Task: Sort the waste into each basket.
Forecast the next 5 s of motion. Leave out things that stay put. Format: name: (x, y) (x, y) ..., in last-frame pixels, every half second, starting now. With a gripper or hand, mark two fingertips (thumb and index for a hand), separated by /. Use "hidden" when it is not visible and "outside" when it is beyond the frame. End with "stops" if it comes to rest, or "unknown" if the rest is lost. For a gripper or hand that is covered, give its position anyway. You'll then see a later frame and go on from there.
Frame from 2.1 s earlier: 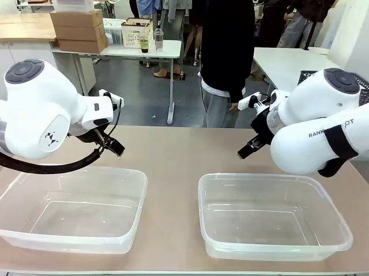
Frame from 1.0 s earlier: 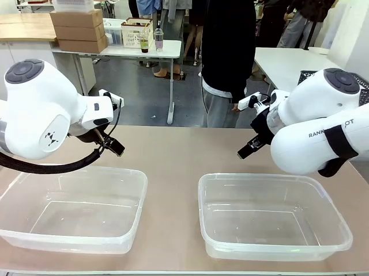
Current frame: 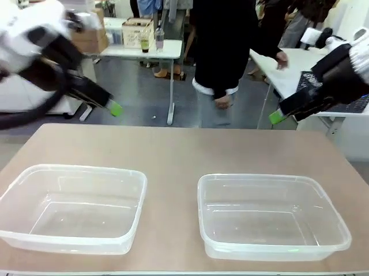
dark gray perforated basket: (333, 92) (333, 92) (319, 117) (318, 129) (316, 142) (315, 150) stops
crushed red can with pinched middle: hidden (333, 90) (326, 116) (323, 129) (321, 142) (319, 150) (319, 150) hidden (319, 150) (319, 150) hidden
crushed black can: hidden (349, 82) (360, 115) (355, 131) (350, 147) hidden hidden hidden (347, 156) (345, 153) (340, 159)
clear plastic cup: hidden (316, 83) (294, 98) (296, 109) (298, 121) hidden hidden hidden hidden hidden (320, 152)
clear plastic bottle with blue cap: hidden hidden (329, 131) (326, 143) (324, 155) (323, 162) stops
hand on the left: (229, 105)/(224, 109) (175, 112)/(171, 117) (183, 116)/(181, 121) (190, 119)/(187, 123) (197, 122)/(193, 126) (208, 122)/(202, 126) outside outside outside outside (306, 126)/(301, 132)
hand on the right: (279, 68)/(286, 68) (311, 76)/(317, 74) (323, 95)/(333, 93) outside outside outside outside outside outside (326, 138)/(337, 145) (326, 143)/(338, 151)
robot's left gripper: (116, 112)/(97, 104) outside outside outside outside outside outside outside (2, 176)/outside (17, 188)/outside (22, 193)/(13, 191)
robot's right gripper: (298, 118)/(275, 119) outside outside outside (326, 114)/(311, 94) (195, 159)/(162, 163) (197, 162)/(163, 167) (168, 176)/(131, 186) (170, 187)/(134, 199) (164, 204)/(129, 213) (151, 209)/(128, 212)

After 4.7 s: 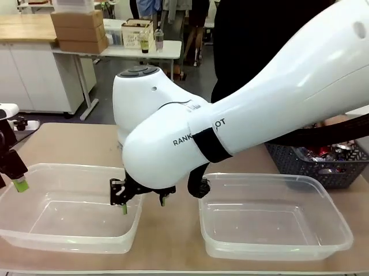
clear plastic bin: (70, 209) (70, 209) (68, 209) (68, 200) (85, 171) (87, 172) (140, 169) (184, 164) stops
crushed red can with pinched middle: (319, 150) hidden (319, 147) (319, 146) (308, 140) (308, 138) (306, 137) (302, 137) (300, 139) (298, 135) (296, 129)
crushed black can: (344, 151) (339, 162) hidden (299, 135) (290, 132) (293, 131) (298, 132) (303, 136) (307, 145) (308, 148) (308, 149)
clear plastic cup: hidden (322, 152) (331, 153) (336, 153) (337, 153) (337, 153) (337, 153) (338, 152) (337, 152) (332, 153) (330, 154)
hand on the left: outside (305, 126)/(300, 132) (301, 126)/(296, 132) (295, 125)/(288, 134) (299, 121)/(297, 130) (299, 116)/(298, 123) (300, 116)/(299, 122) (306, 123)/(306, 132) (306, 132)/(304, 143) (300, 127)/(294, 137) (298, 121)/(294, 130)
hand on the right: (326, 138)/(337, 145) (324, 144)/(336, 151) (316, 138)/(329, 143) (312, 140)/(327, 142) (300, 120)/(313, 136) (302, 124)/(318, 140) (308, 130)/(319, 143) (312, 130)/(320, 141) (311, 130)/(321, 139) (311, 122)/(318, 131) (313, 117)/(318, 123)
robot's left gripper: (22, 192)/(1, 189) (22, 192)/(17, 190) (24, 193)/(21, 192) (22, 186)/(21, 186) (29, 156)/(27, 156) (31, 160)/(29, 160) (83, 160)/(80, 160) (126, 151)/(124, 151) stops
robot's right gripper: (161, 206)/(126, 211) (141, 212)/(135, 213) (144, 212)/(132, 214) (143, 206)/(140, 206) (174, 173)/(172, 173) (176, 173)/(173, 173) (220, 166)/(217, 167) (255, 162)/(253, 162) (243, 166)/(241, 166) stops

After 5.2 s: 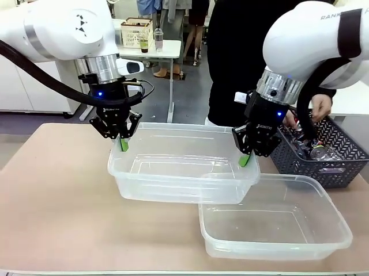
crushed red can with pinched middle: (295, 126) hidden (192, 111) (176, 168) stops
dented red can: (307, 143) (307, 143) (311, 133) (308, 94) (225, 107) (193, 149) (205, 156) (212, 160) stops
crushed black can: (308, 149) (308, 149) (308, 149) (308, 149) (308, 149) (292, 135) (251, 101) (210, 110) (182, 154) (179, 157) (179, 156)
hand on the left: (298, 120)/(295, 129) (257, 87)/(249, 97) (200, 88)/(189, 96) (239, 83)/(236, 94) (230, 98)/(223, 112) (203, 122)/(198, 135) (217, 92)/(220, 110) (215, 93)/(215, 108) (196, 118)/(188, 125) (193, 109)/(191, 118) (177, 99)/(176, 116)
hand on the right: (314, 118)/(318, 121) (299, 134)/(318, 142) (300, 129)/(320, 136) (308, 91)/(318, 96) (270, 99)/(279, 109) (287, 125)/(301, 132) (269, 96)/(277, 104) (258, 78)/(262, 87) outside (315, 95)/(311, 103) outside

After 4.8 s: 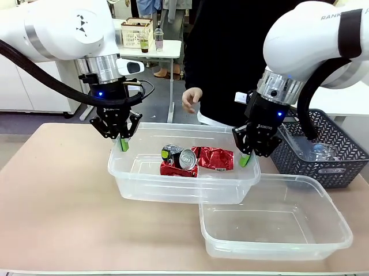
clear plastic bin: (184, 163) (184, 159) (184, 132) (185, 118) (185, 114) (184, 112) (183, 113) (182, 115) (182, 116) (180, 116) (170, 111)
crushed red can with pinched middle: (179, 170) (179, 165) (180, 136) (181, 121) (181, 117) (181, 117) (181, 117) (179, 119) (180, 120) (179, 120) hidden
dented red can: (212, 159) (212, 155) (209, 129) (209, 116) (209, 113) (208, 112) (209, 111) (208, 112) (208, 113) (206, 113) (198, 107)
crushed black can: (179, 157) (179, 154) (178, 127) (178, 113) (178, 109) (178, 108) (178, 108) (178, 112) (178, 112) (177, 112) hidden
hand on the left: (195, 102)/(193, 113) (151, 94)/(150, 121) (150, 90)/(145, 116) (150, 84)/(142, 111) (149, 80)/(140, 107) (149, 80)/(141, 106) (151, 81)/(142, 108) (151, 84)/(141, 112) (152, 85)/(142, 113) (151, 85)/(141, 113) outside
hand on the right: outside (232, 102)/(231, 122) (224, 96)/(227, 118) (221, 91)/(225, 113) (221, 88)/(226, 109) (221, 86)/(227, 108) (222, 85)/(229, 108) (221, 87)/(229, 111) (221, 87)/(229, 112) (220, 87)/(228, 112) (210, 82)/(219, 105)
robot's left gripper: (126, 150)/(124, 150) (128, 144)/(126, 144) (133, 108)/(131, 108) (133, 105)/(131, 105) (132, 105)/(130, 105) (141, 96)/(120, 99) (133, 67)/(107, 71) (137, 82)/(108, 87) (137, 76)/(107, 81) (138, 60)/(108, 64) (179, 138)/(147, 132)
robot's right gripper: (244, 166)/(242, 166) (244, 161)/(242, 161) (237, 120)/(235, 120) (234, 120)/(233, 120) (235, 119)/(233, 119) (245, 105)/(223, 99) (263, 89)/(245, 82) (267, 98)/(245, 83) (267, 98)/(244, 84) (289, 101)/(266, 86) outside

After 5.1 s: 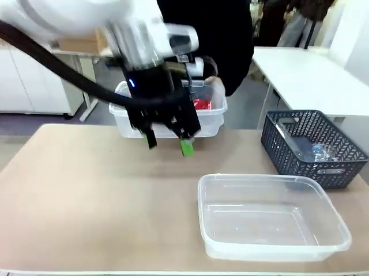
clear plastic bin: (168, 109) (134, 99) (63, 118) (49, 135) stops
clear plastic bin: (274, 217) (274, 217) (279, 217) (280, 217) (280, 217) (280, 217) (280, 217) (278, 216) (268, 207) (244, 185) (219, 163)
dented red can: (196, 106) hidden hidden (65, 139) stops
clear plastic cup: (323, 153) (323, 153) (323, 153) (323, 153) (323, 153) (323, 153) (322, 153) (319, 153) (316, 150) (312, 143) (309, 136)
clear plastic bottle with blue cap: (324, 158) (324, 158) (324, 158) (324, 158) (324, 158) (324, 158) (324, 158) (324, 158) (323, 155) (319, 147) (315, 140)
hand on the left: outside outside (52, 91)/(40, 92) outside outside outside (244, 96)/(247, 106) (280, 117)/(280, 128) (302, 130)/(299, 141) outside outside
hand on the right: (208, 81)/(217, 103) (183, 72)/(187, 91) (202, 105)/(204, 116) (232, 125)/(236, 129) (231, 127)/(235, 130) (246, 122)/(248, 128) (293, 99)/(301, 106) (302, 128)/(312, 135) (307, 145)/(318, 152) outside outside
robot's left gripper: (186, 150)/(155, 143) (189, 148)/(156, 143) (201, 230)/(168, 222) (207, 222)/(173, 216) (210, 194)/(175, 192) (217, 204)/(192, 203) (216, 201)/(201, 201) (209, 203)/(205, 203) (207, 202)/(205, 202) (186, 181)/(183, 181) (145, 151)/(142, 151)
robot's right gripper: outside outside/(353, 148) (353, 174)/(317, 168) (353, 179)/(317, 175) (355, 201)/(320, 200) (358, 209)/(329, 207) (352, 210)/(334, 210) (343, 216)/(338, 215) (341, 215)/(337, 215) (339, 199)/(335, 198) (295, 152)/(292, 151)

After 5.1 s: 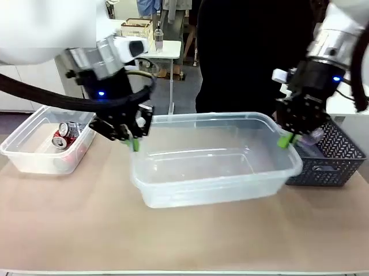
clear plastic bin: (214, 159) (187, 152) (185, 153) stops
clear plastic cup: (308, 135) (303, 133) (306, 129) (272, 114) (239, 100) (206, 86) (176, 138) (156, 158) (155, 158) (153, 158) (150, 159)
clear plastic bottle with blue cap: (314, 138) (322, 153) (314, 155) (315, 155) (317, 155) (318, 155) (317, 154) hidden (217, 100) (179, 132) (169, 152)
flat clear plastic packaging: (289, 141) (289, 141) (289, 141) (289, 141) (289, 141) (289, 141) (289, 141) (289, 141) (289, 141) (296, 130) (316, 97)
hand on the left: outside (299, 121)/(291, 128) (293, 133)/(288, 140) (265, 114)/(257, 125) (238, 94)/(226, 110) (210, 75)/(195, 95) (182, 125)/(171, 136) (246, 66)/(243, 78) (215, 93)/(209, 104) (188, 105)/(183, 116) (205, 83)/(207, 91)
hand on the right: outside (303, 136)/(332, 153) (307, 124)/(323, 144) (307, 132)/(325, 148) (306, 140)/(327, 151) (306, 148)/(329, 155) (307, 147)/(325, 152) (291, 78)/(298, 83) outside (287, 119)/(301, 133) (301, 92)/(312, 98)
robot's left gripper: (138, 149)/(135, 149) (119, 138)/(117, 139) (131, 142)/(129, 143) stops
robot's right gripper: (283, 148)/(280, 147) (250, 143)/(247, 143) (247, 149)/(244, 149) stops

